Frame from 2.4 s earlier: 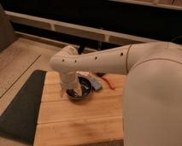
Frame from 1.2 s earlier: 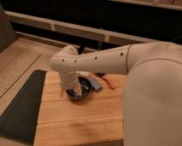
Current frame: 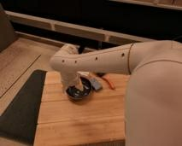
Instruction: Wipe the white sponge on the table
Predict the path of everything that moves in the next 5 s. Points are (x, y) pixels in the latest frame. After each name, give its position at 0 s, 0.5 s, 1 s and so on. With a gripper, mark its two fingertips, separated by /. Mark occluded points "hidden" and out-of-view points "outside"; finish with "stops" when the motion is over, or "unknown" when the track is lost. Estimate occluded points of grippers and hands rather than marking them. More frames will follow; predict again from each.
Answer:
robot's right gripper: (65, 92)/(82, 89) (79, 78)/(96, 74) (80, 79)/(97, 74) (92, 79)/(106, 72) (102, 76)/(113, 69) (100, 78)/(111, 71) (100, 79)/(110, 73) (98, 80)/(107, 75) (96, 81)/(104, 76) (95, 82)/(103, 77) (93, 83)/(101, 78)

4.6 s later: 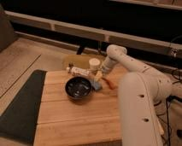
gray rectangular sponge: (96, 84) (96, 84) (96, 84) (96, 84) (96, 85) (96, 85) (98, 86) (100, 85) (96, 85) (96, 85) (101, 85)
robot's right gripper: (95, 82)/(103, 77) (93, 83)/(101, 78) (93, 84)/(101, 78) (93, 85)/(101, 80) (94, 84)/(102, 79) (96, 83)/(98, 81) (98, 83)/(99, 83) (103, 81)/(104, 81) (97, 80)/(98, 80) (95, 82)/(96, 81) (103, 82)/(104, 82)

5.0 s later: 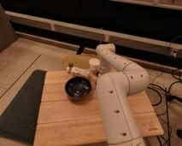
robot's right gripper: (103, 82)/(104, 82) (103, 81)/(104, 80) (99, 80)/(99, 80) (95, 82)/(95, 81) (101, 84)/(101, 84) (101, 83)/(102, 82) (97, 81)/(97, 80) (94, 83)/(95, 82) (100, 84)/(100, 83) (99, 80)/(100, 80) (97, 81)/(99, 80)

